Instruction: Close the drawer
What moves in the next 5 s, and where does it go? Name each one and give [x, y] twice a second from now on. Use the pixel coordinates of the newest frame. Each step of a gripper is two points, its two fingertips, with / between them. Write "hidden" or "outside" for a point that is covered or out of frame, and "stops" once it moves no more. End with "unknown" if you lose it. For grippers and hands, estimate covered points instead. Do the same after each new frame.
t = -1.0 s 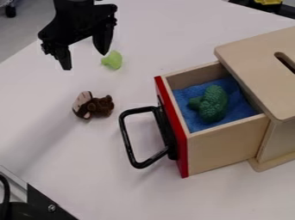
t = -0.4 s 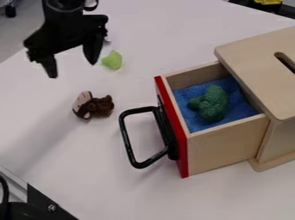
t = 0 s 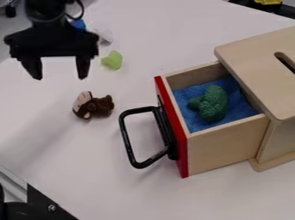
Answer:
red-fronted wooden drawer with black handle: [206, 118] [206, 118] [206, 118] [206, 118] [210, 119] [213, 119] [225, 116] [239, 113] [253, 110] [265, 107] [275, 104]
blue cloth: [215, 104] [215, 104] [215, 104] [215, 104] [218, 104] [222, 104] hidden hidden hidden hidden hidden
black robot gripper: [39, 79]/[83, 79] [63, 89]/[96, 105] [81, 101]/[108, 127] [114, 108]/[136, 137] [136, 113]/[155, 141] [145, 114]/[163, 142] [155, 105]/[173, 132] [166, 93]/[186, 120] [177, 82]/[199, 107] [189, 78]/[212, 104] [201, 80]/[225, 106]

